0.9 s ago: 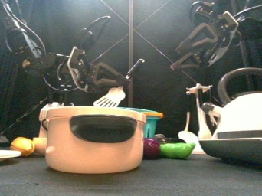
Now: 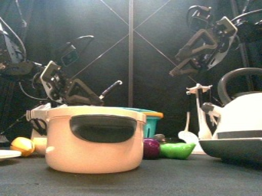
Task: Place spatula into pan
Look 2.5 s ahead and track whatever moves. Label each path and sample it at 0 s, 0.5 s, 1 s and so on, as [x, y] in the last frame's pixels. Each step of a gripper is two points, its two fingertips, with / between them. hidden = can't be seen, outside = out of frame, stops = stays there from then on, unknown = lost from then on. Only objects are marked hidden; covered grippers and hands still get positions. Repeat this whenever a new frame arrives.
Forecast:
white slotted spatula with black handle: [94, 107] [86, 120] [90, 122] hidden hidden hidden
left gripper: [104, 102]/[101, 106] [94, 115]/[92, 118] [98, 117]/[96, 121] [95, 126]/[93, 131] [100, 111]/[98, 118] [106, 96]/[104, 104]

